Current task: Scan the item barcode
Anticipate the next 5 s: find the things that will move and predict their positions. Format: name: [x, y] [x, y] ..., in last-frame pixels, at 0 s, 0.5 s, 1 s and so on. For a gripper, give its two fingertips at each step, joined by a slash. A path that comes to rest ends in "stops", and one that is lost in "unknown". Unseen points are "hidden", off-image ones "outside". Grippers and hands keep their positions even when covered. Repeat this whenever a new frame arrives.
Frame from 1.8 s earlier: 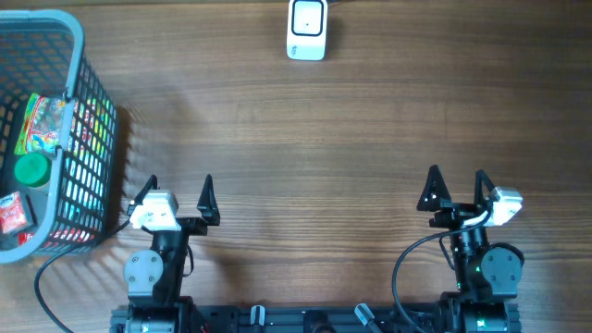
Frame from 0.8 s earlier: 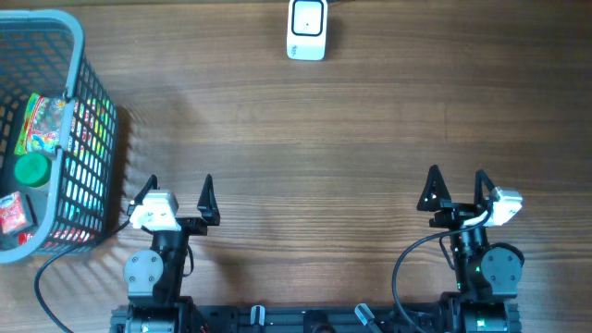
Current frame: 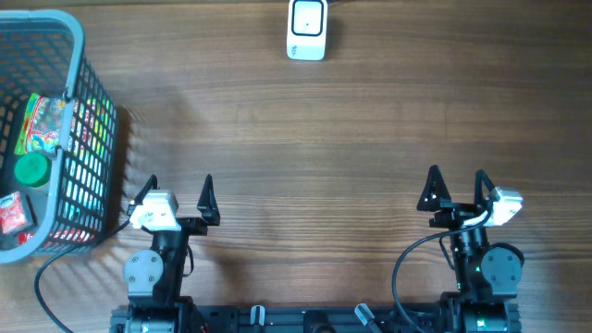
robot's left gripper: [157, 177]/[206, 177] [158, 176]/[207, 177] [165, 174]/[214, 179] [154, 161]/[207, 165] [187, 140]/[230, 133] [24, 113]/[67, 61] outside [4, 193]/[15, 144] [21, 194]/[32, 148] [32, 193]/[43, 150] [45, 190]/[53, 163]

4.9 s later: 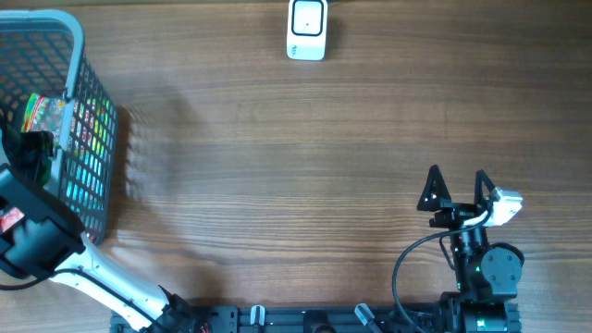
small jar with green lid: [35, 172] [75, 138] [115, 103] [155, 68] [251, 111] [346, 154] [329, 150] [316, 149] stops
robot's left gripper: [43, 193]/[53, 159] [47, 190]/[55, 167] outside [152, 89]/[173, 64] [289, 135]/[314, 120] [336, 147]/[359, 161] [316, 141]/[332, 161] [309, 130]/[323, 167] [297, 114]/[321, 159] [53, 93]/[106, 59] [16, 145]/[37, 97]

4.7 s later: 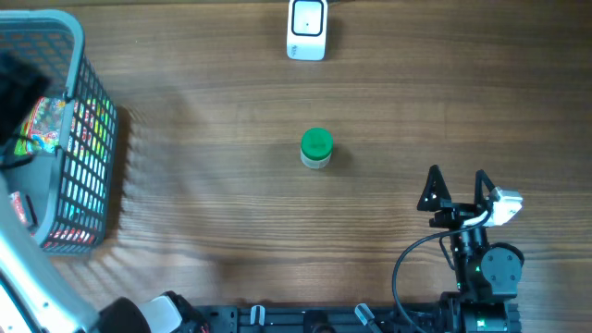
green Haribo candy bag: [61, 127] [61, 127] [61, 127] [61, 127] [49, 142] [50, 165] [54, 176] stops
teal wipes packet: [80, 189] [80, 189] [80, 189] [80, 189] [79, 197] [78, 202] stops
robot's left gripper: outside/[33, 75] [42, 153]/[58, 109] [58, 157]/[72, 116] [69, 141]/[70, 138] [65, 147]/[65, 147] outside outside/[1, 116] [36, 199]/[37, 152] [40, 219]/[39, 175] [43, 213]/[40, 169] [57, 184]/[57, 182]

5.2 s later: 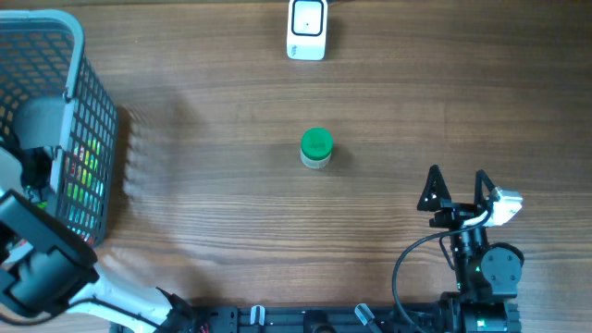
green Haribo candy bag: [55, 174] [123, 157] [201, 141] [239, 164] [242, 170] [242, 172] [241, 180] [244, 172] stops
robot's left gripper: [62, 180]/[62, 180] outside [178, 117]/[178, 117] [234, 172]/[243, 166] [211, 130]/[228, 116] [230, 164]/[231, 164] [230, 196]/[230, 196] [225, 149]/[233, 142] [232, 175]/[235, 174] [210, 139]/[239, 119] [37, 127]/[70, 72]

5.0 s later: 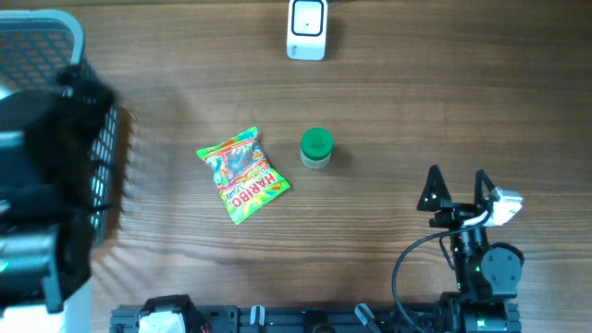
teal wipes packet: [79, 200] [79, 200] [79, 200] [79, 200] [79, 200] [78, 198] [76, 192] [74, 188] [21, 137] [125, 71] [312, 94]
robot's left gripper: [37, 127]/[70, 72] [2, 189]/[2, 131] [54, 211]/[56, 163] [80, 214]/[85, 171] [88, 185]/[88, 185] [43, 180]/[53, 145] [78, 205]/[97, 165] [88, 195]/[89, 194] [13, 118]/[13, 118] [86, 38]/[86, 38] [355, 86]/[355, 86]

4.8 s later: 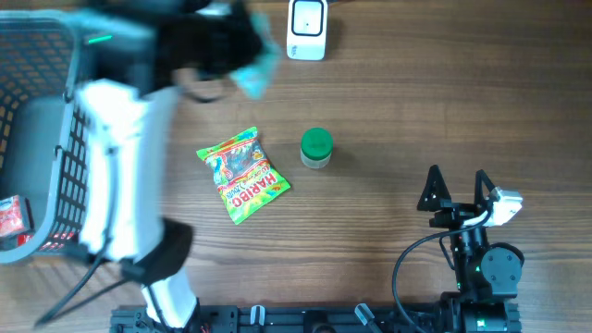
teal wipes packet: [253, 57] [400, 148] [393, 155] [387, 161] stops
long red snack bar: [56, 238] [56, 238] [56, 238] [56, 238] [56, 238] [56, 238] [56, 238] [56, 238] [56, 238] [56, 222] [56, 205]
robot's left gripper: [266, 48]/[266, 48] [414, 137]/[415, 137] [380, 151]/[416, 159] [345, 82]/[399, 86] [72, 70]/[119, 23] outside [38, 244]/[44, 199] [40, 247]/[43, 203] [53, 251]/[54, 208] [52, 229]/[52, 228] [55, 211]/[55, 210]

